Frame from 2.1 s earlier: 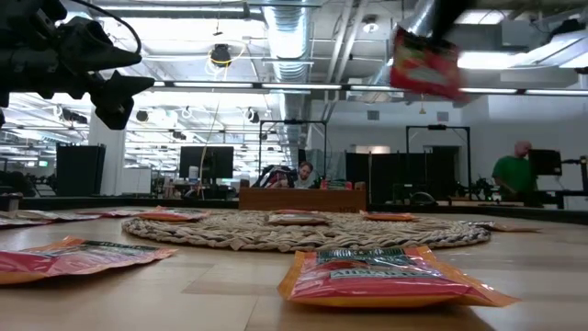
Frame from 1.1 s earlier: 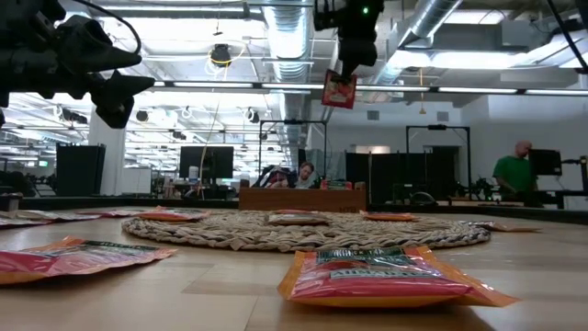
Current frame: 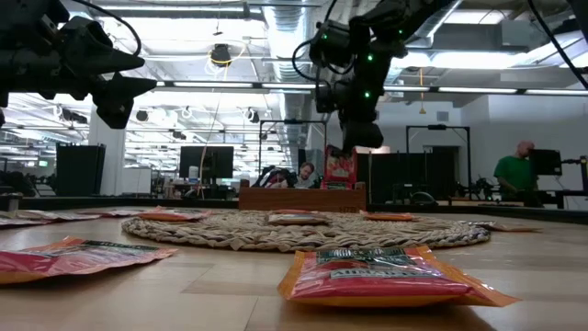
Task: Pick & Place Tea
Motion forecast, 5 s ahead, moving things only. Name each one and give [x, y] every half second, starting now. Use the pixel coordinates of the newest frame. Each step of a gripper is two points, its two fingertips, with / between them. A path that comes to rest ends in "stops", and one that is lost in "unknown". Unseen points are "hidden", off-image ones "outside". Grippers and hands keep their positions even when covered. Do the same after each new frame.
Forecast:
red tea packet: [340, 164] [338, 168] [333, 179] [331, 174] [335, 176] [339, 180] [342, 185] [340, 189] [338, 195] stops
robot's right gripper: [344, 152]/[344, 152] [343, 159]/[343, 159] [343, 173]/[343, 173] [338, 161]/[338, 161] [344, 163]/[344, 163] [346, 169]/[346, 169] [348, 173]/[348, 173] [348, 173]/[348, 173] [348, 170]/[342, 162] [346, 130]/[339, 120] [371, 97]/[370, 97]

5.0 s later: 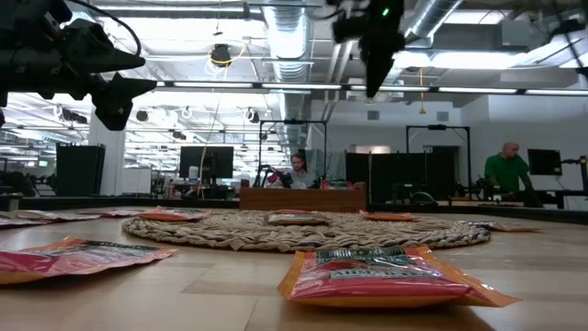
robot's left gripper: [154, 85]/[143, 65] [154, 85]/[143, 65] [160, 79]/[153, 59] [163, 64]/[156, 43] [175, 93]/[173, 74] [182, 121]/[183, 114] [146, 178]/[142, 179] [143, 176]/[136, 179] [144, 179]/[135, 180] [138, 204]/[127, 205] [137, 206]/[125, 207]
robot's right gripper: [371, 97]/[370, 97] [396, 4]/[400, 11] [423, 44]/[426, 54] [471, 21]/[468, 38] [484, 40]/[479, 55] [486, 23]/[480, 37] [487, 18]/[481, 32] stops

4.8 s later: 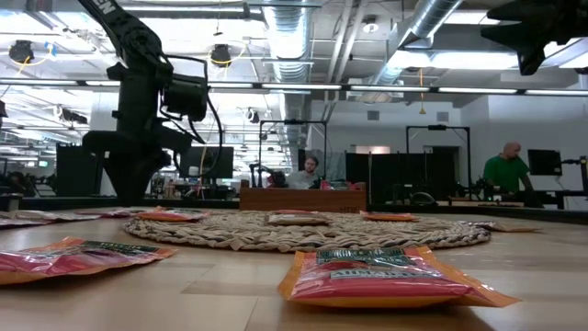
red tea packet: [112, 212] [113, 211] [113, 211] [122, 210] [140, 198] [164, 178] [187, 157] [204, 128] [222, 99] [225, 93] [225, 93]
robot's left gripper: [136, 206]/[125, 207] [137, 215]/[127, 216] [132, 220]/[123, 221] [129, 220]/[128, 220] [148, 208]/[148, 208] [171, 171]/[171, 171] [190, 130]/[190, 130] [220, 85]/[220, 85] [223, 78]/[223, 78] stops
robot's right gripper: [487, 18]/[481, 33] [487, 17]/[480, 33] [487, 18]/[481, 33] [487, 18]/[481, 33] [487, 18]/[481, 33] [487, 18]/[481, 33] [487, 2]/[481, 19] [465, 6]/[462, 20] [386, 24]/[387, 36] [299, 25]/[302, 44] [257, 52]/[263, 69]

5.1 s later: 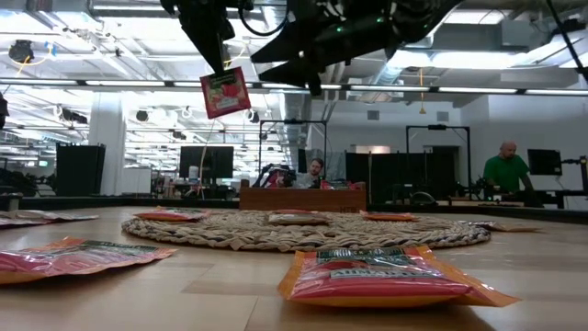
red tea packet: [225, 93] [229, 93] [236, 89] [239, 89] [241, 88] [244, 88] [247, 94] [284, 100] [324, 104] [331, 135] [336, 158]
robot's left gripper: [221, 75]/[221, 75] [225, 74]/[225, 74] [231, 72]/[231, 72] [237, 70]/[237, 70] [238, 70]/[238, 70] [238, 71]/[238, 71] [240, 72]/[238, 71] [209, 78]/[207, 76] [220, 92]/[221, 88] [210, 127]/[211, 119] [208, 136]/[211, 128]
robot's right gripper: [252, 58]/[258, 74] [241, 58]/[247, 74] [241, 58]/[247, 74] [243, 62]/[247, 72] [245, 67]/[245, 68] [246, 70]/[246, 70] [248, 73]/[248, 73] [283, 86]/[283, 86] [335, 91]/[335, 91] [329, 117]/[329, 117] [335, 143]/[335, 143]

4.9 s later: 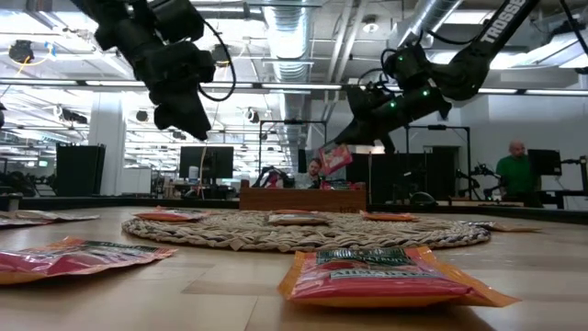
red tea packet: [334, 157] [340, 162] [338, 171] [337, 178] [337, 180] [337, 183] [337, 191] stops
robot's left gripper: [208, 138]/[210, 130] [216, 122]/[218, 111] [217, 120]/[220, 109] [217, 119]/[219, 107] [217, 119]/[219, 107] [217, 119]/[219, 107] [217, 118]/[219, 105] [205, 123]/[206, 109] [115, 149]/[117, 135] [92, 149]/[91, 136] [20, 151]/[11, 142]
robot's right gripper: [334, 142]/[334, 142] [341, 146]/[341, 146] [340, 156]/[340, 156] [334, 161]/[334, 161] [335, 163]/[335, 163] [336, 167]/[338, 168] [333, 153]/[338, 157] [353, 55]/[354, 62] [399, 7]/[396, 17] outside outside/[471, 13]

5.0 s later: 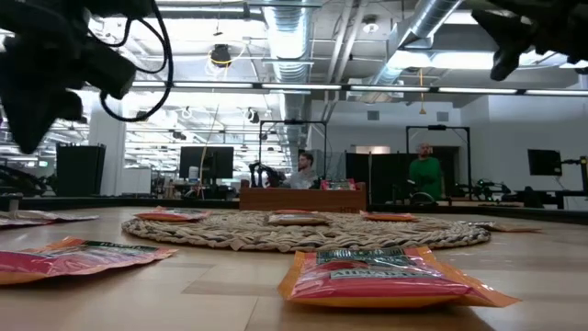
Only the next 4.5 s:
red tea packet: [9, 222] [9, 222] [9, 222] [9, 222] [9, 222] [9, 222] [8, 220] [9, 216] [10, 195] [12, 175]
robot's left gripper: [20, 151]/[11, 142] outside [23, 155]/[12, 147] outside outside outside outside outside outside outside
robot's right gripper: outside/[471, 13] outside/[475, 9] outside/[476, 9] [478, 18]/[468, 33] stops

